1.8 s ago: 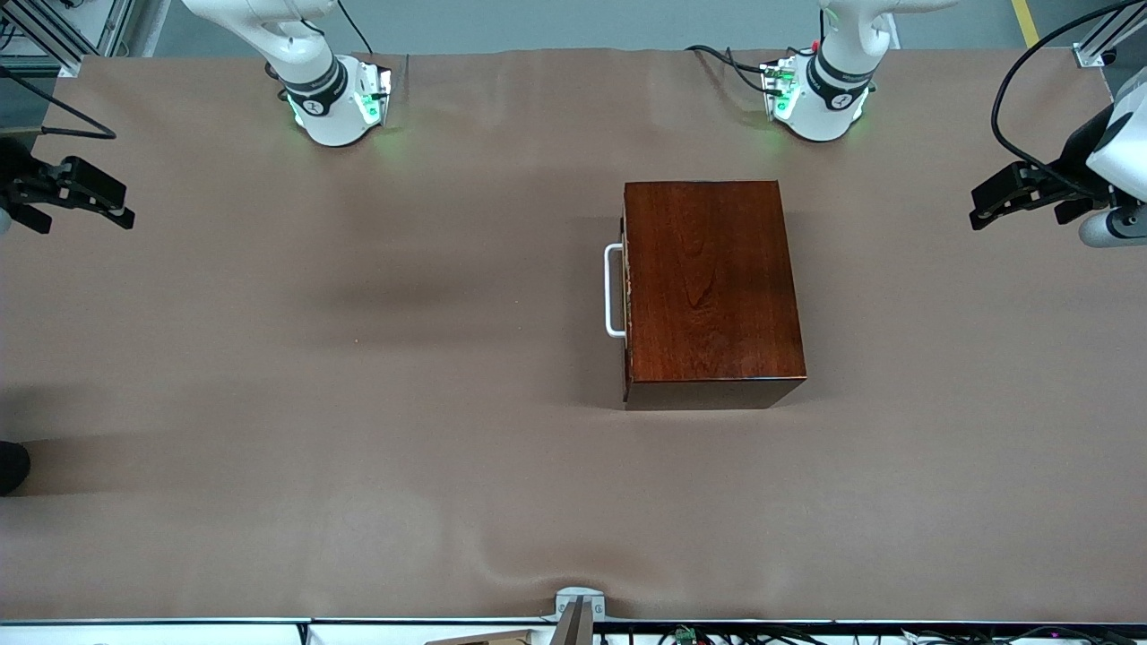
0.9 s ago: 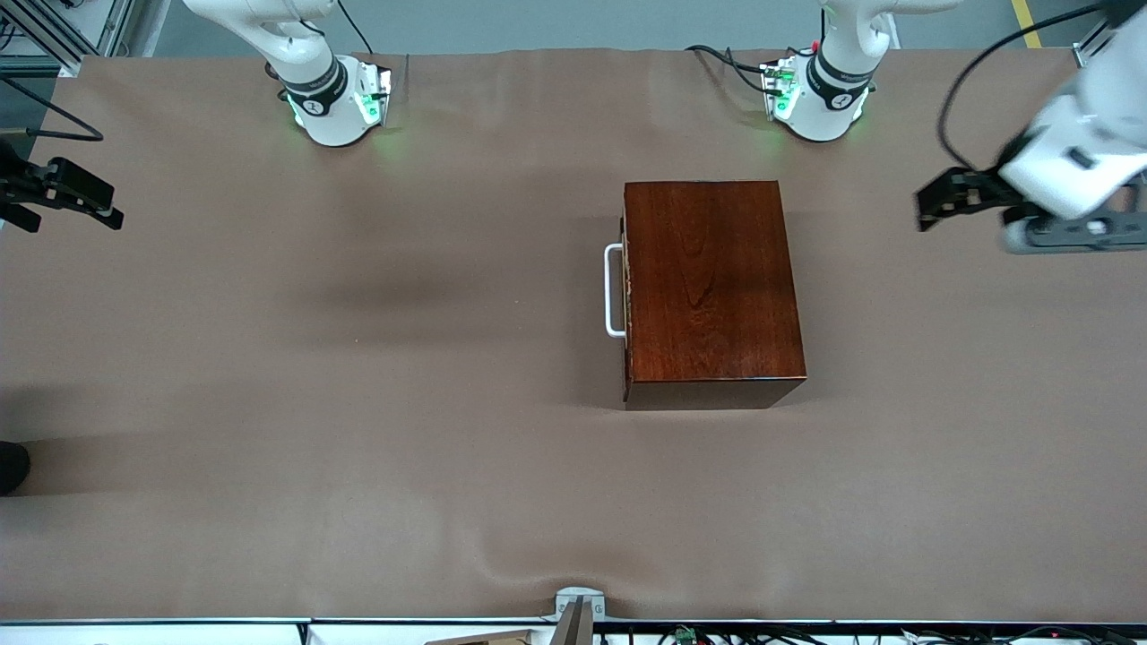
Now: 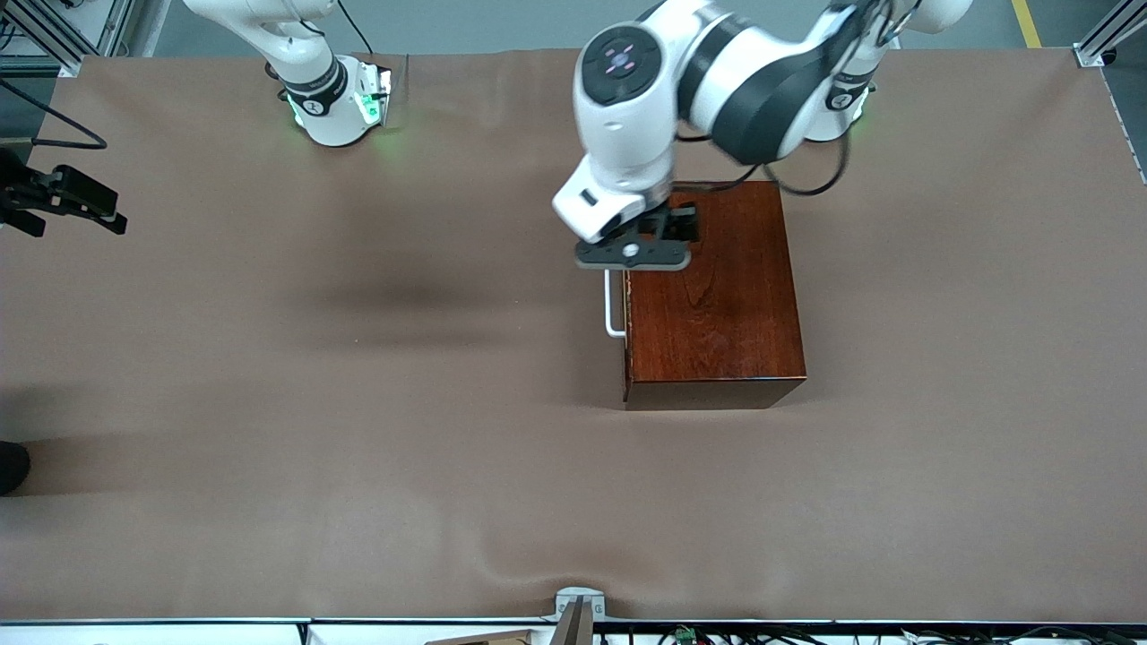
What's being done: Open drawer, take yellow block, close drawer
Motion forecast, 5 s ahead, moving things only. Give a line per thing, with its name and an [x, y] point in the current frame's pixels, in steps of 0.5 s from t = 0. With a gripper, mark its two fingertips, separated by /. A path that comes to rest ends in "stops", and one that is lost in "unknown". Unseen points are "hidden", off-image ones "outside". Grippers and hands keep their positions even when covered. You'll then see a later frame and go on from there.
wooden drawer with white handle: [695, 292] [695, 292] [695, 292] [695, 292] [695, 292] [695, 292] [691, 292] [681, 292] [668, 292] [654, 292] [643, 292]
robot's left gripper: [612, 247]/[675, 248] [559, 271]/[614, 271] [553, 278]/[604, 278] [558, 282]/[606, 284] [560, 285]/[608, 283] [562, 287]/[609, 283] [562, 289]/[610, 284] [548, 290]/[596, 283] [530, 293]/[579, 285] [517, 296]/[566, 287] [507, 294]/[556, 285]
robot's right gripper: [45, 229]/[121, 227] [45, 230]/[121, 228] [46, 230]/[122, 228] [46, 230]/[122, 228] [46, 230]/[122, 228] [46, 230]/[122, 228] [46, 229]/[122, 228] [60, 230]/[133, 228] [77, 224]/[146, 232] stops

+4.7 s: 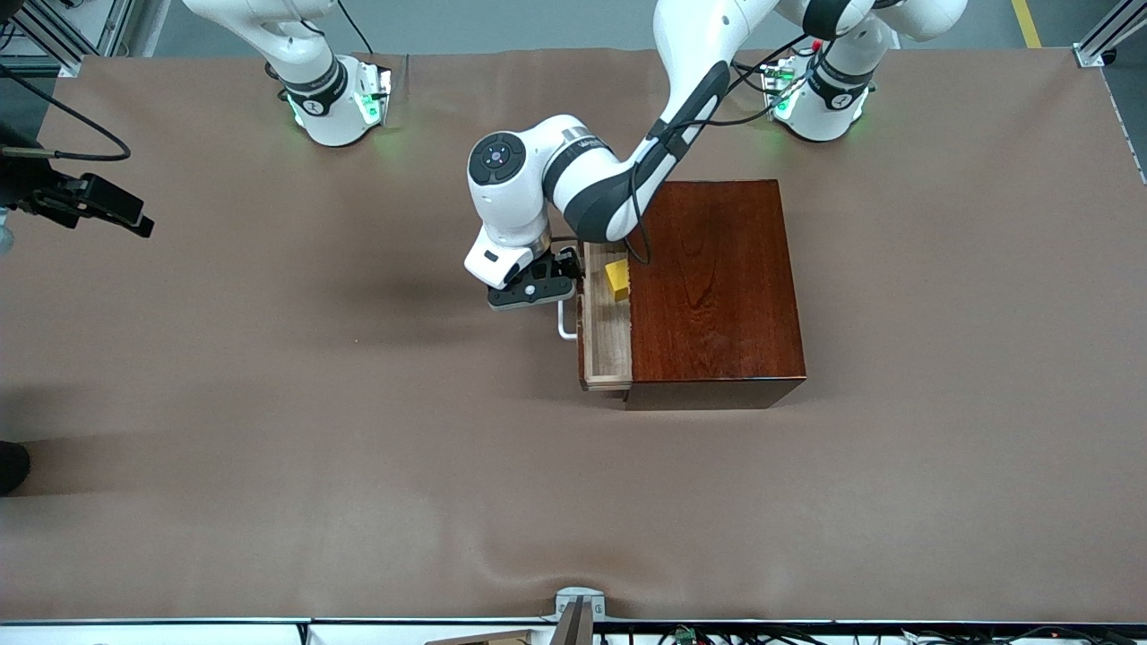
wooden drawer with white handle: [649, 292] [639, 292] [629, 292] stops
yellow block: [622, 278] [613, 277] [604, 276] stops
robot's left gripper: [513, 296]/[562, 287] [505, 294]/[554, 285] [494, 294]/[543, 285] [486, 295]/[536, 285] [506, 282]/[562, 267] [703, 276]/[773, 251] [902, 309]/[979, 288] [941, 289]/[1019, 274] [993, 240]/[1074, 232] [992, 235]/[1071, 228] [972, 239]/[1050, 234]
robot's right gripper: [79, 221]/[147, 230] [76, 221]/[144, 230] [78, 224]/[146, 233] [78, 224]/[146, 233] [93, 227]/[159, 239] [174, 225]/[232, 248] [275, 228]/[325, 264] [387, 230]/[422, 278] [463, 231]/[485, 283] [504, 236]/[520, 288] [537, 240]/[545, 292]

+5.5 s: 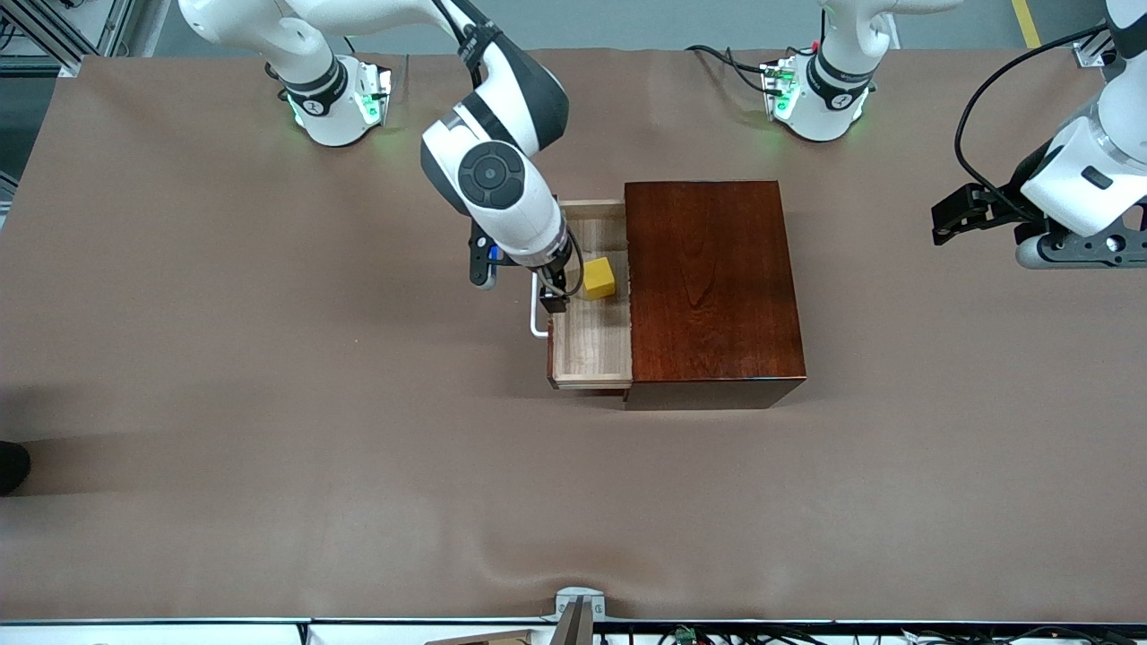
yellow block: [597, 278] [597, 278] [597, 278] [597, 278] [597, 278] [596, 278] [571, 287] [544, 296] [467, 312] [391, 327] [321, 342]
robot's left gripper: [938, 239]/[1015, 238] [944, 239]/[1019, 238] [947, 240]/[1022, 237] [945, 238]/[1020, 236] [943, 238]/[1019, 236] [942, 236]/[1017, 235] [940, 236]/[1015, 234] [924, 240]/[998, 240] [846, 238]/[918, 240] [704, 240]/[769, 224] [601, 272]/[655, 245]
robot's right gripper: [562, 247]/[563, 299] [591, 255]/[591, 305] [596, 252]/[597, 301] [600, 247]/[602, 295] [601, 257]/[602, 288] [600, 263]/[601, 292] [581, 266]/[581, 297] [552, 283]/[548, 316] [482, 292]/[479, 329] [409, 318]/[411, 355] [302, 336]/[313, 370]

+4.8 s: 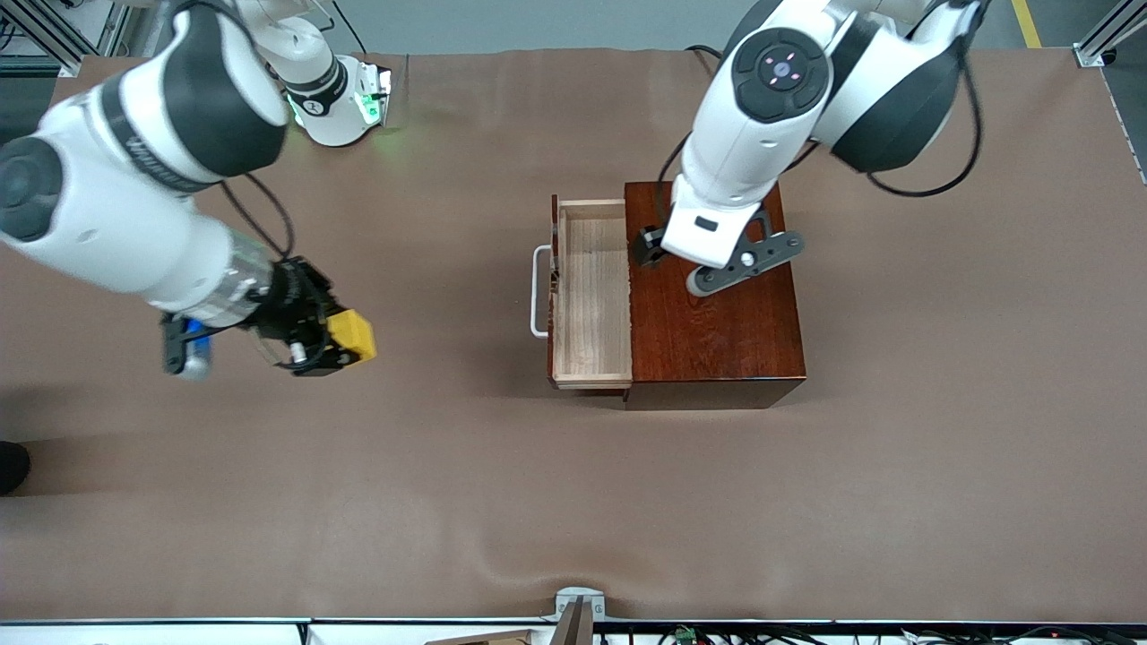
wooden drawer with white handle: [622, 292] [622, 292] [622, 292] [622, 292] [622, 292] [622, 292] [623, 292] [648, 292] [665, 292] [681, 292] [693, 292]
yellow block: [351, 335] [289, 350] [227, 365] stops
robot's left gripper: [651, 262]/[709, 237] [541, 289]/[590, 260] [478, 309]/[517, 277] [464, 315]/[495, 281] [481, 328]/[508, 294] [493, 330]/[520, 294] [498, 327]/[523, 289] [523, 331]/[546, 291] [540, 332]/[562, 290] [559, 332]/[579, 289] [578, 335]/[597, 291]
robot's right gripper: [350, 321]/[355, 358] [260, 347]/[275, 377] [213, 352]/[233, 376] [181, 347]/[205, 363] [213, 346]/[238, 352] [209, 355]/[234, 356] [213, 355]/[238, 357] [198, 356]/[238, 358] [181, 359]/[225, 361] [136, 359]/[185, 358] [92, 345]/[146, 341]

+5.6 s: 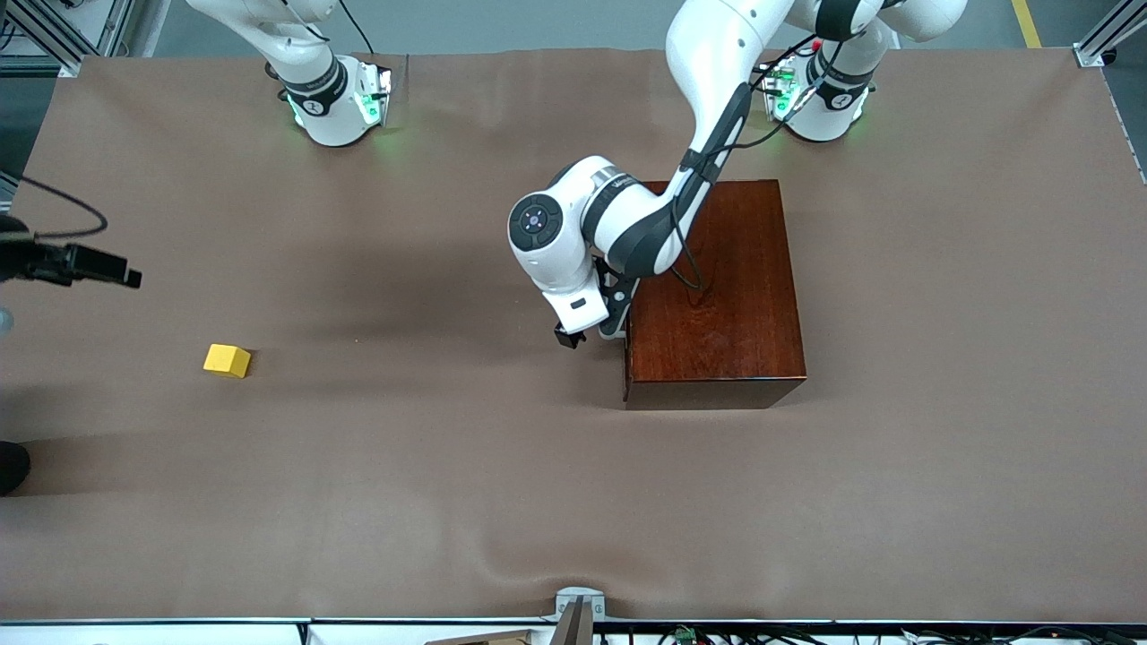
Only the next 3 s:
robot's left gripper: [581, 336]/[599, 292] [576, 333]/[600, 286] [649, 349]/[679, 298] [768, 324]/[809, 272] [874, 290]/[931, 249] [932, 260]/[999, 236] [942, 227]/[1011, 212]
robot's right gripper: [73, 278]/[136, 279] [57, 219]/[131, 221] [72, 198]/[143, 200] [38, 206]/[118, 209] [23, 215]/[102, 212] [22, 214]/[100, 212] [11, 212]/[90, 211]

